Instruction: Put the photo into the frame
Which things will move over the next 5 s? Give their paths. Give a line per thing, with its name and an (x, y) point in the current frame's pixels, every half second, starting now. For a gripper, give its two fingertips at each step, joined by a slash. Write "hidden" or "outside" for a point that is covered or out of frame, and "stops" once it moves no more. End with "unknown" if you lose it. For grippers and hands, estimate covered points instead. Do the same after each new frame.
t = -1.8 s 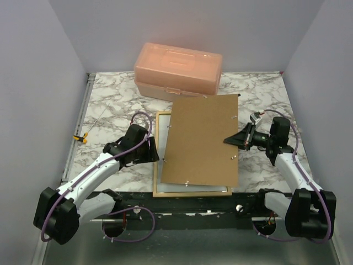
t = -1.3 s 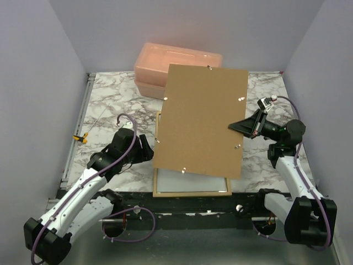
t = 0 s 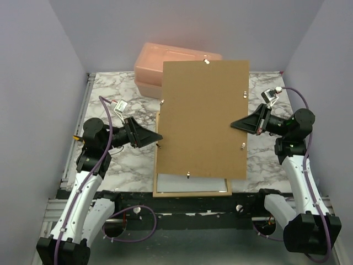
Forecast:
brown backing board: (204, 119) (202, 125) (201, 125) (199, 130) (192, 137) (186, 143) (185, 147) (187, 149) (190, 149) (192, 149) (194, 146)
robot's left gripper: (158, 134)/(161, 135) (162, 132)/(164, 132) (169, 131)/(169, 131) (169, 134)/(169, 134) (162, 139)/(162, 139) (160, 143)/(160, 143) (160, 145)/(160, 145) (163, 147)/(163, 147) (166, 149)/(166, 149) (169, 150)/(169, 150) (172, 145)/(172, 145)
robot's right gripper: (232, 124)/(232, 124) (230, 128)/(230, 128) (229, 130)/(229, 130) (227, 131)/(227, 134) (224, 137)/(227, 143) (224, 138)/(230, 145) (224, 141)/(232, 149) (224, 146)/(232, 155) (223, 150)/(231, 159) (223, 151)/(230, 158) (227, 154)/(230, 156)

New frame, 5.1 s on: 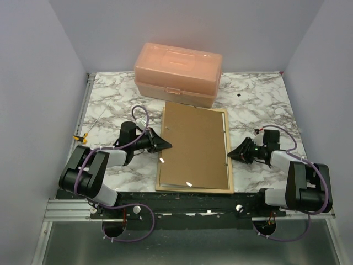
brown backing board: (194, 146) (194, 145) (194, 145) (193, 145) (188, 146) (184, 144) (181, 134) (184, 131) (187, 128) (194, 125) (205, 130)
wooden picture frame: (195, 149) (194, 149) (194, 148) (193, 147) (189, 150) (186, 150) stops
robot's left gripper: (172, 145)/(172, 145) (172, 144)/(172, 144) (172, 143)/(172, 143) (170, 144)/(170, 144) (167, 145)/(167, 145) (162, 143)/(162, 143) (158, 136)/(158, 136) (156, 137)/(156, 137) (156, 137)/(156, 137) (152, 138)/(156, 138) (145, 138)/(154, 136)
robot's right gripper: (228, 154)/(230, 156) (229, 154)/(230, 155) (228, 153)/(229, 155) (227, 153)/(228, 154) (224, 155)/(225, 155) (222, 155)/(222, 156) (222, 144)/(225, 147) (220, 130)/(227, 133) (216, 130)/(215, 131) (215, 120)/(215, 120) (222, 124)/(222, 125)

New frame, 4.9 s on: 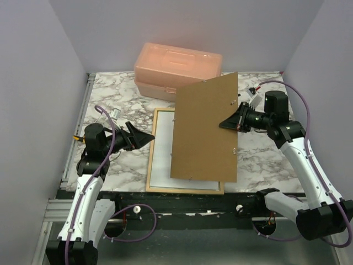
brown backing board: (205, 130) (205, 132) (199, 130) (198, 128) (198, 128) (198, 130) (192, 131) (186, 132) (181, 133) (180, 135) (180, 137)
robot's left gripper: (145, 137)/(154, 136) (153, 139)/(159, 138) (159, 143)/(162, 141) (166, 139)/(166, 139) (167, 140)/(167, 140) (167, 141)/(167, 141) (162, 140)/(162, 140) (155, 138)/(155, 138) (155, 141)/(155, 141) stops
robot's right gripper: (221, 124)/(221, 124) (221, 127)/(221, 127) (218, 124)/(218, 124) (217, 122)/(217, 122) (217, 121)/(218, 123) (215, 125)/(223, 129) (215, 130)/(224, 135) (217, 131)/(228, 137) (219, 137)/(230, 143) (220, 140)/(231, 145) (219, 150)/(225, 153)

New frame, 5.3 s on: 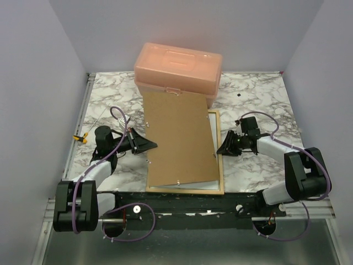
brown backing board: (180, 138) (182, 141) (185, 144) (188, 145) (190, 146) (190, 146) (189, 146) (189, 148) stops
robot's left gripper: (157, 143)/(157, 143) (160, 146)/(160, 146) (163, 146)/(163, 146) (167, 146)/(167, 146) (168, 146)/(168, 146) (168, 146)/(168, 146) (165, 151)/(170, 148) (160, 152)/(172, 148) (151, 151)/(166, 149) (148, 159)/(161, 156) (151, 156)/(158, 154)
robot's right gripper: (219, 151)/(222, 153) (221, 150)/(224, 151) (219, 146)/(228, 150) (220, 146)/(225, 149) (220, 149)/(224, 151) (220, 149)/(224, 150) (220, 149)/(223, 150) (220, 149)/(223, 151) (220, 149)/(223, 151) (217, 145)/(227, 148) (206, 129)/(216, 132)

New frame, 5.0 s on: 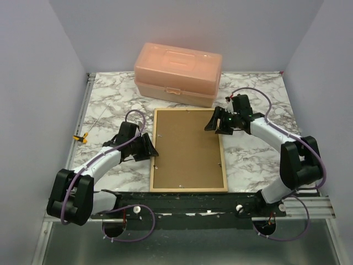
brown backing board: (188, 149) (191, 151) (193, 152) (196, 153) stops
wooden picture frame: (188, 149) (191, 151) (193, 152) (196, 153) stops
robot's left gripper: (151, 156)/(158, 154) (153, 157)/(156, 156) (156, 158)/(158, 157) (160, 163)/(162, 163) (160, 164)/(162, 164) (160, 164)/(162, 164) (160, 164)/(162, 164) (160, 164)/(162, 164) (160, 165)/(162, 164) (158, 162)/(165, 161) (158, 164)/(160, 164)
robot's right gripper: (205, 129)/(215, 132) (191, 117)/(201, 119) (186, 112)/(196, 113) (188, 114)/(198, 114) (184, 113)/(194, 113) (180, 111)/(191, 112) (180, 112)/(189, 112) (180, 117)/(188, 117) (180, 117)/(189, 116) (167, 152)/(176, 148) (163, 171)/(173, 166)

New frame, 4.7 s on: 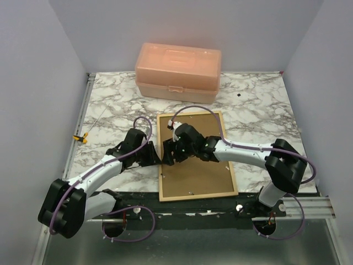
brown backing board: (196, 155) (196, 155) (196, 155) (196, 154) (196, 154) (195, 154) (193, 154) (189, 153) (180, 152) stops
wooden picture frame: (196, 155) (196, 155) (196, 155) (196, 154) (196, 154) (195, 154) (193, 154) (189, 153) (180, 152) stops
robot's left gripper: (158, 162)/(161, 162) (159, 164)/(160, 164) (159, 164)/(160, 164) (160, 163)/(160, 163) (160, 162)/(161, 162) (154, 160)/(165, 158) (158, 162)/(169, 160) (153, 162)/(164, 159) (145, 162)/(157, 160) (146, 160)/(156, 159) (147, 161)/(154, 160)
robot's right gripper: (163, 162)/(173, 156) (160, 174)/(170, 168) (160, 174)/(168, 169) (164, 170)/(165, 170) (165, 170)/(168, 168) (193, 154)/(209, 153) (216, 157)/(234, 161) (208, 158)/(222, 159) (200, 159)/(218, 160) (208, 167)/(222, 167) (213, 166)/(219, 166)

